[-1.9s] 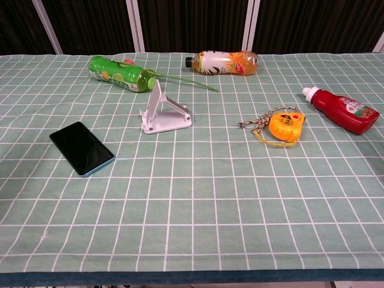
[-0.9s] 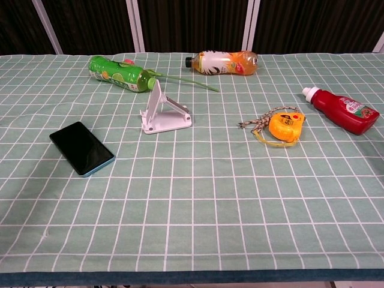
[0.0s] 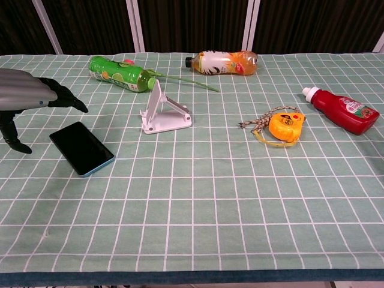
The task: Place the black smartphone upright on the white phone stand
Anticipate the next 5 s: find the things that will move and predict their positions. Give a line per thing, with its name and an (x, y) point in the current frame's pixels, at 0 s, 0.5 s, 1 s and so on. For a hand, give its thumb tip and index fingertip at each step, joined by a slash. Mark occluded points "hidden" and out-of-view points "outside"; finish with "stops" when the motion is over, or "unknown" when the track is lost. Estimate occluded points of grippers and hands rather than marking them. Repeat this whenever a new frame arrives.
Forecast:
black smartphone: (82, 149) (82, 149) (82, 149) (80, 150) (79, 151) (79, 152) (80, 142) (92, 108) (112, 77) (133, 68) (147, 75)
silver and black robot hand: (30, 151)/(86, 111) (47, 158)/(96, 127) (57, 163)/(99, 135) (60, 165)/(98, 139) (61, 165)/(96, 141) (62, 165)/(95, 142) (65, 157)/(96, 132) (81, 125)/(101, 96) (110, 94)/(116, 68) (136, 82)/(135, 61) (150, 86)/(148, 67)

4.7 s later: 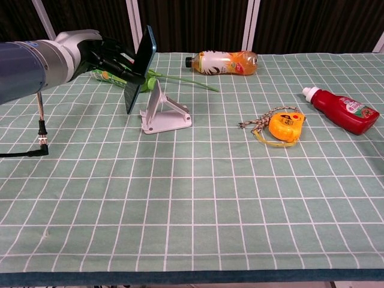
black smartphone: (140, 69) (150, 78) (152, 80) (152, 83) (152, 85) stops
silver and black robot hand: (144, 81)/(142, 62) (153, 87)/(151, 69) (156, 88)/(153, 70) (155, 89)/(152, 72) (155, 92)/(152, 74) (153, 93)/(151, 76) (152, 94)/(149, 76) (150, 95)/(148, 77) (148, 93)/(142, 76) (136, 87)/(122, 70) (97, 85)/(74, 67)

